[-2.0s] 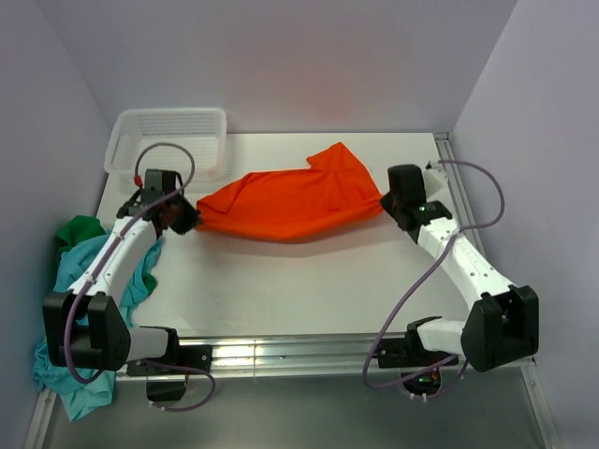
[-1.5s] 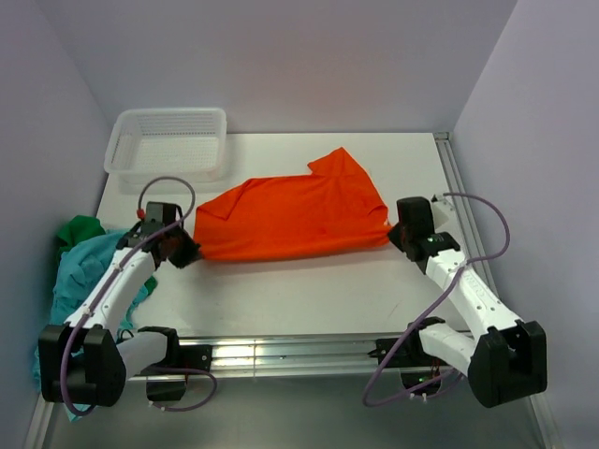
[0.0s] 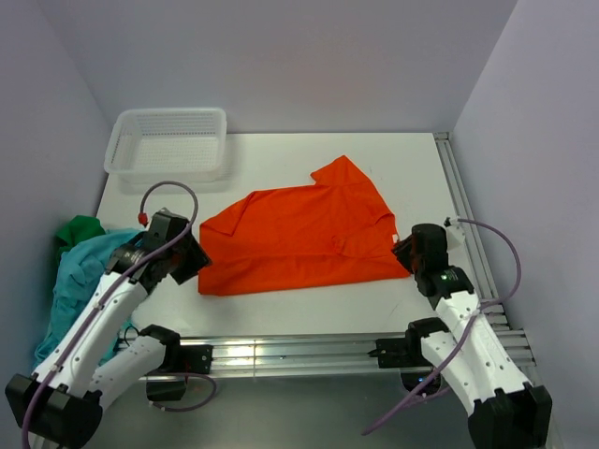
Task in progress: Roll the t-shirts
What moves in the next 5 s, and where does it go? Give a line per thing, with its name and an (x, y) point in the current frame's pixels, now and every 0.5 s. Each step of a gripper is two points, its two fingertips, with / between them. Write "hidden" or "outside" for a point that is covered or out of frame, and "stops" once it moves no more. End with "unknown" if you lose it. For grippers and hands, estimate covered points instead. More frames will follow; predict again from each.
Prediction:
robot's left gripper: (198, 272)/(210, 262) (217, 244)/(223, 241) (227, 235)/(233, 231) (230, 230)/(234, 228) (229, 229)/(229, 229) (226, 226)/(226, 226) (229, 230)/(229, 230) (230, 230)/(230, 230) (231, 230)/(231, 230) (230, 231)/(230, 231) (218, 223)/(218, 223)
robot's right gripper: (397, 245)/(404, 253) (383, 224)/(389, 228) (373, 206)/(379, 210) (370, 204)/(376, 207) (368, 187)/(373, 190) (357, 168)/(367, 173) (350, 156)/(362, 159) (346, 162)/(360, 165) (340, 173)/(353, 175) (347, 175)/(347, 175) (357, 170)/(357, 170)

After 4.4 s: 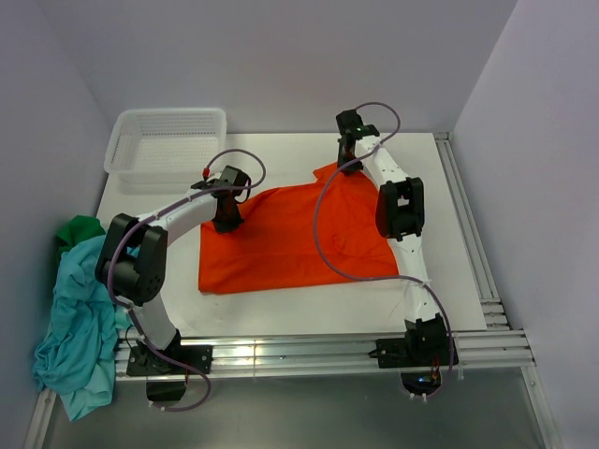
orange t-shirt: (309, 235) (310, 238) (307, 240) stops
robot's left gripper: (230, 231)/(230, 231) (219, 224)/(219, 224) (207, 213)/(207, 213) (202, 211)/(202, 211) stops
robot's right gripper: (347, 175)/(347, 175) (356, 172)/(356, 172) (358, 181)/(358, 181) (359, 199)/(360, 199) (351, 196)/(363, 199) (353, 176)/(365, 179) (351, 182)/(362, 185) (353, 178)/(364, 181) (353, 185)/(356, 185) (360, 178)/(360, 178) (360, 171)/(360, 171)

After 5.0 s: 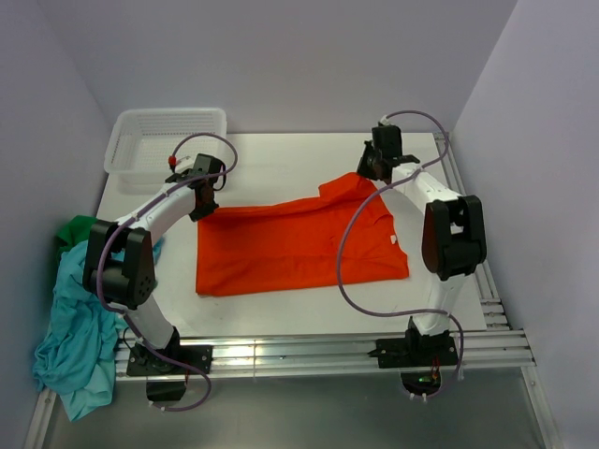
robot's left gripper: (200, 215)/(200, 215) (198, 216)/(198, 216) (197, 222)/(197, 222) (197, 223)/(197, 223) (197, 227)/(197, 227) (197, 227)/(197, 227) (195, 240)/(195, 240) (183, 245)/(201, 234) (200, 238)/(209, 233) stops
robot's right gripper: (361, 171)/(361, 171) (366, 177)/(366, 177) (368, 181)/(368, 181) (371, 191)/(371, 191) (373, 198)/(373, 198) (376, 202)/(376, 202) (377, 216)/(377, 216) (378, 220)/(386, 224) (350, 212)/(356, 214) (332, 219)/(339, 220) (333, 227)/(333, 227)

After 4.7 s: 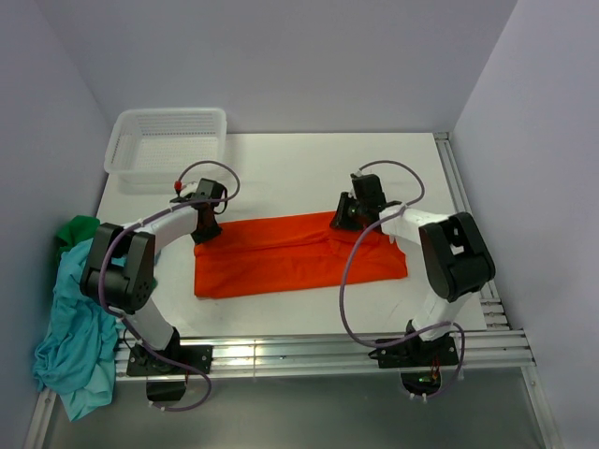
robot's left gripper: (203, 240)/(210, 237) (203, 239)/(210, 236) (203, 235)/(210, 232) (203, 235)/(209, 232) (204, 234)/(210, 230) (218, 231)/(225, 228) (285, 215)/(299, 212) (309, 214)/(322, 212) (318, 217)/(330, 215) (322, 222)/(330, 221) (327, 227)/(328, 227)
robot's right gripper: (330, 224)/(334, 225) (331, 224)/(338, 225) (320, 220)/(333, 221) (333, 227)/(333, 227) (327, 229)/(332, 230) (342, 229)/(353, 231) (368, 223)/(376, 227) (367, 227)/(375, 231) (370, 225)/(375, 228) stops

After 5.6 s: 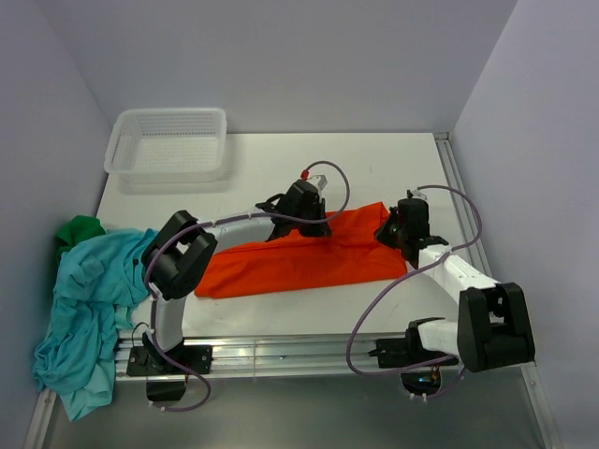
robot's left gripper: (331, 233)/(331, 233) (326, 240)/(326, 240) (322, 247)/(329, 248) (320, 238)/(328, 240) (328, 234)/(335, 235) (325, 262)/(331, 264) (323, 247)/(333, 250) (263, 213)/(273, 210) (259, 230)/(268, 227) (259, 229)/(268, 225) (243, 224)/(253, 220)
robot's right gripper: (376, 232)/(376, 232) (377, 236)/(377, 236) (374, 242)/(381, 246) (366, 235)/(367, 235) (358, 254)/(358, 254) (368, 225)/(373, 228) (380, 211)/(386, 216) (378, 213)/(381, 215) (390, 215)/(390, 215) (387, 214)/(395, 220) (369, 235)/(369, 235)

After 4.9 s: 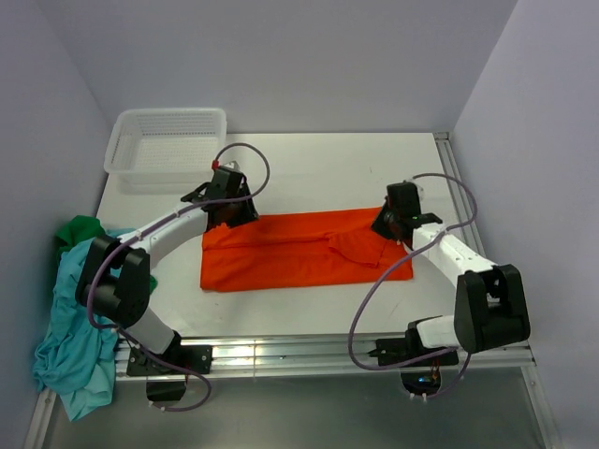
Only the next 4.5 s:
orange t-shirt: (305, 249) (305, 249) (304, 243) (307, 236) (318, 240) (315, 249) (312, 257) stops
robot's left gripper: (247, 221)/(257, 217) (221, 244)/(230, 240) (220, 244)/(227, 240) (224, 251)/(230, 247) (252, 279)/(259, 275) (264, 309)/(274, 304) (277, 329)/(293, 324) (260, 275)/(290, 268) (257, 238)/(282, 232) (260, 238)/(281, 233)
robot's right gripper: (374, 227)/(374, 227) (375, 256)/(375, 256) (372, 252)/(372, 252) (376, 228)/(376, 228) (372, 208)/(372, 208) (365, 194)/(365, 194) (350, 180)/(350, 180) (355, 167)/(364, 171) (371, 208)/(381, 212) (366, 220)/(373, 223)

